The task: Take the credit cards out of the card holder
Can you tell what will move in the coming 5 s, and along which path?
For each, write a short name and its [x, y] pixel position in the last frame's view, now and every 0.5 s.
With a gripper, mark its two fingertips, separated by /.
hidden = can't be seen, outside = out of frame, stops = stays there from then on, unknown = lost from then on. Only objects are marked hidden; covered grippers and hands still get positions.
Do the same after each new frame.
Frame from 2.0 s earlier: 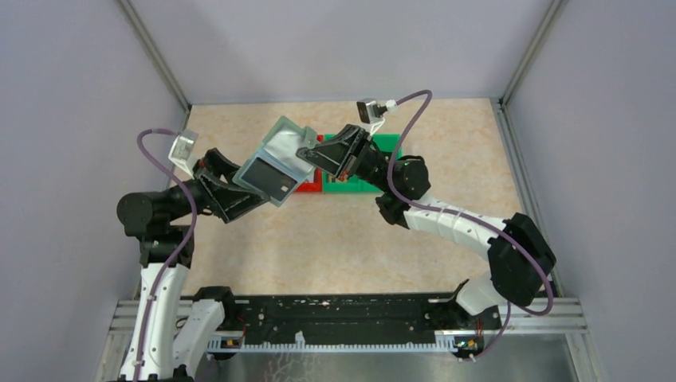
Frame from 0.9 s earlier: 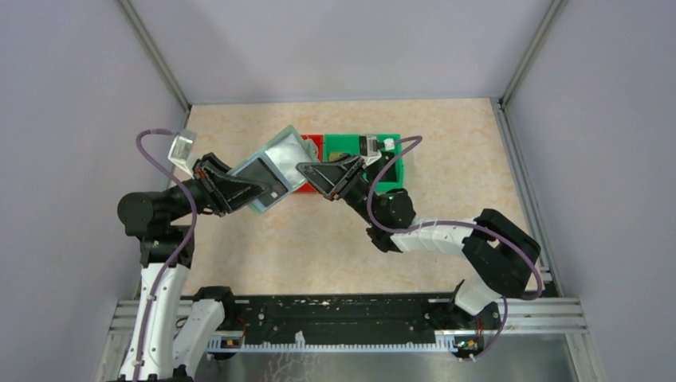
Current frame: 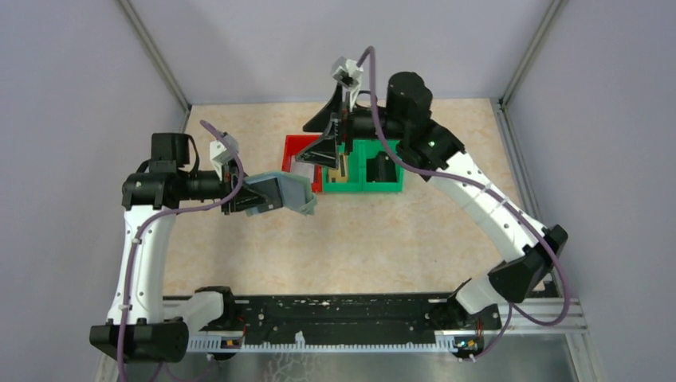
grey-green card holder: [280, 193] [278, 202] [278, 203] [280, 205] [289, 205] [289, 199] [287, 204] [285, 204] [284, 201] [285, 190] [283, 184]
black credit card: [264, 195] [262, 204] [261, 205] [261, 208] [276, 205] [278, 198] [273, 205] [271, 206] [271, 202] [272, 190] [272, 184]
robot's left gripper: [272, 195]/[272, 198] [269, 203]/[270, 207] [268, 203]/[269, 207] [268, 208]/[268, 212] [270, 194]/[273, 213] [274, 195]/[274, 205] [275, 201]/[273, 209] [274, 203]/[272, 211] [273, 203]/[273, 205] [275, 190]/[275, 192] [275, 182]/[275, 184]
robot's right gripper: [294, 157]/[301, 130] [279, 200]/[284, 178] [282, 193]/[282, 191] [279, 201]/[279, 199] [294, 200]/[294, 200] [295, 193]/[295, 193] [292, 198]/[292, 197] [290, 201]/[289, 200] [291, 199]/[289, 196] [305, 158]/[310, 138] [293, 181]/[294, 166]

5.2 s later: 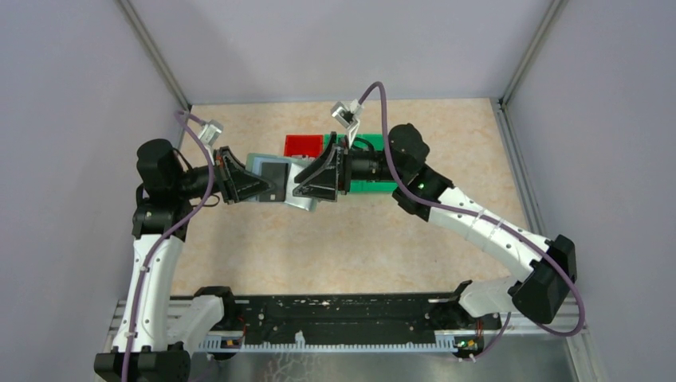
black credit card: [272, 181] [271, 183] [270, 181] [268, 180] [270, 179] [275, 181] [278, 182] [280, 182] [296, 179] [336, 157] [368, 149]
robot's right gripper: [292, 191]/[293, 180] [287, 197]/[289, 189] [281, 195]/[281, 190] [278, 189]/[278, 189] [281, 188]/[281, 187] [285, 190]/[285, 190] [288, 193]/[288, 193] [283, 189]/[283, 188] [300, 184]/[300, 184] [351, 159]/[351, 159] [373, 157]/[374, 157]

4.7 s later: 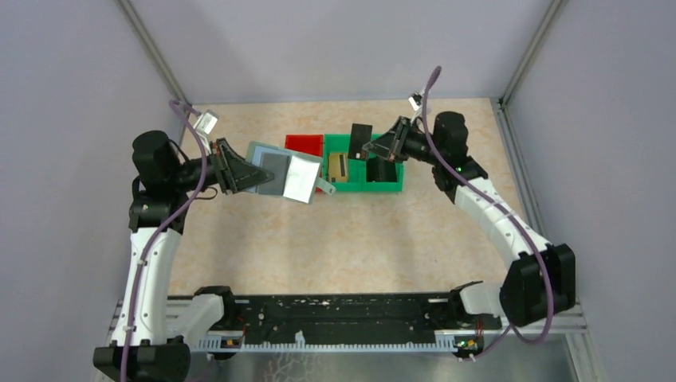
grey-green card holder: [283, 173] [283, 174] [283, 175] [283, 177] [284, 179] [284, 180] [283, 181] [284, 183] [290, 188] [291, 186] [296, 183]
black credit card: [360, 141] [374, 155] [382, 164] [382, 166] [382, 166] [381, 167] [381, 167] [381, 167] [381, 167] [381, 167] hidden
robot's left gripper: [273, 173]/[273, 175] [272, 175]/[273, 177] [272, 176]/[273, 178] [272, 177]/[273, 178] [272, 177]/[273, 178] [272, 179]/[273, 181] [272, 181]/[272, 183] [271, 181]/[272, 187] [272, 184]/[272, 189] [268, 172]/[272, 180] [270, 190]/[274, 203]
robot's right gripper: [363, 147]/[364, 147] [381, 164]/[382, 164] [379, 160]/[380, 160] [382, 162]/[389, 163] [355, 118]/[375, 118] [300, 162]/[305, 152] [295, 178]/[296, 178] [296, 176]/[296, 176] [302, 179]/[303, 179] [302, 180]/[303, 180] [307, 176]/[308, 176]

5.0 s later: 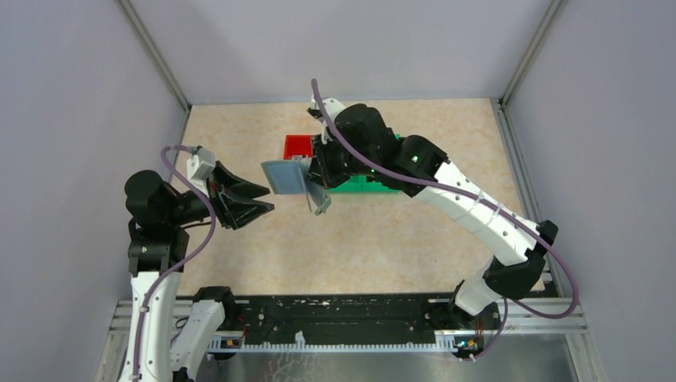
grey-green card holder: [297, 183] [296, 186] [292, 190] [292, 191] [290, 191] [289, 191] [289, 191] [288, 196] [286, 200] [280, 204] [277, 205]
robot's left gripper: [270, 190]/[274, 204] [268, 189]/[272, 201] [265, 186]/[269, 194] [267, 191]/[270, 199] [263, 190]/[265, 194] [260, 184]/[264, 190] [258, 182]/[263, 189] [264, 192]/[270, 206] [264, 192]/[270, 208] [265, 197]/[271, 217] [266, 202]/[267, 206]
robot's right gripper: [306, 177]/[307, 176] [306, 181]/[307, 181] [301, 185]/[301, 184] [300, 188]/[301, 187] [299, 187]/[300, 186] [297, 188]/[298, 188] [296, 189]/[297, 189] [297, 190]/[298, 190] [295, 196]/[295, 195] [286, 199]/[287, 198] [287, 204]/[287, 203]

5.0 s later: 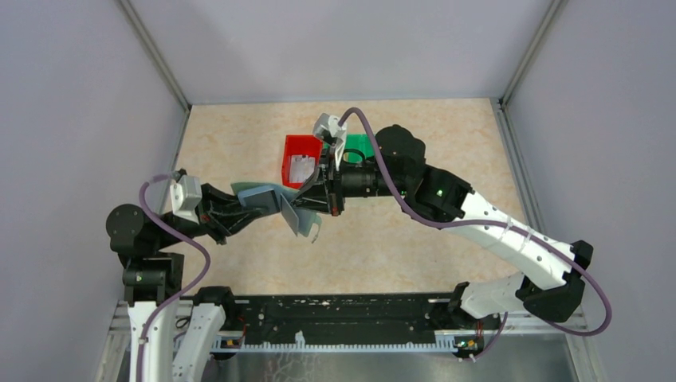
robot's left gripper: [266, 203]/[267, 205] [266, 203]/[267, 205] [262, 193]/[263, 196] [259, 190]/[260, 192] [260, 192]/[261, 194] [246, 172]/[265, 200] [237, 163]/[263, 195] [251, 176]/[269, 214] [263, 193]/[269, 220] [268, 208]/[269, 214] [269, 207]/[269, 213]
robot's right gripper: [287, 203]/[287, 202] [287, 202]/[289, 194] [295, 194]/[304, 172] [267, 204]/[283, 170] [271, 193]/[278, 180] [276, 197]/[276, 196] [281, 208]/[281, 207] [283, 211]/[283, 210] [284, 214]/[285, 212] stops

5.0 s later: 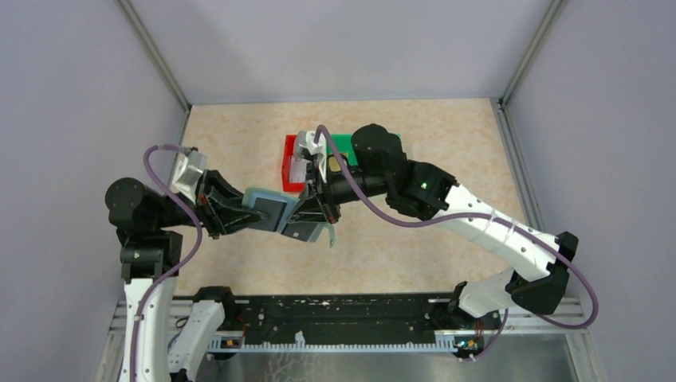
grey-green card holder: [284, 214] [283, 206] [287, 201] [286, 201] [283, 202] [284, 202] [285, 203] [285, 201] [286, 196] [284, 184] [282, 184]
robot's left gripper: [269, 208]/[269, 213] [273, 195]/[273, 204] [274, 196]/[273, 199] [273, 189]/[272, 200] [271, 189]/[269, 202] [271, 190]/[269, 197] [270, 194]/[270, 196] [270, 193]/[269, 194] [269, 184]/[269, 185] [268, 175]/[268, 176] [267, 175]/[268, 176]
robot's right gripper: [287, 218]/[287, 217] [285, 212]/[285, 211] [287, 209]/[287, 208] [286, 210]/[286, 209] [285, 210]/[285, 210] [286, 212]/[286, 212] [286, 212]/[286, 211] [285, 212]/[285, 210] [304, 173]/[306, 159] [308, 165]/[308, 155] [285, 190]/[288, 185]

